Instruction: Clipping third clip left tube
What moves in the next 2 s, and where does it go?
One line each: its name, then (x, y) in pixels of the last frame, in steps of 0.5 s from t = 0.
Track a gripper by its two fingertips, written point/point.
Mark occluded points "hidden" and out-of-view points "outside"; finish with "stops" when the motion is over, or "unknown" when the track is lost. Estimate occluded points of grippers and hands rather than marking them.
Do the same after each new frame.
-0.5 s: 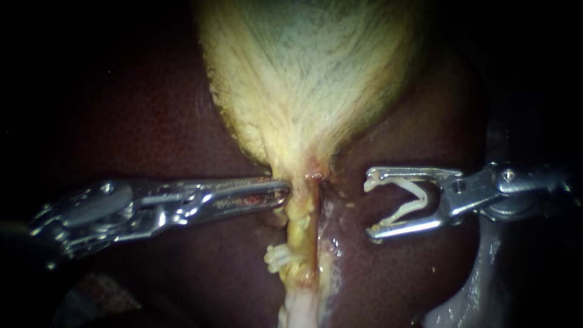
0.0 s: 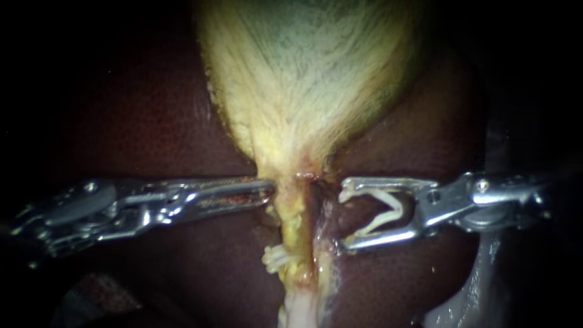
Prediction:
white surgical clip: (373, 213) (307, 234) (305, 232) (293, 241) (280, 249)
left gripper: (273, 186)/(271, 198) (251, 186)/(249, 199) (250, 190)/(248, 203) (253, 190)/(250, 203) (256, 189)/(253, 202)
right gripper: (344, 183)/(342, 246) (283, 208)/(278, 262) (285, 207)/(278, 259) (278, 214)/(265, 268) (271, 222)/(253, 277)

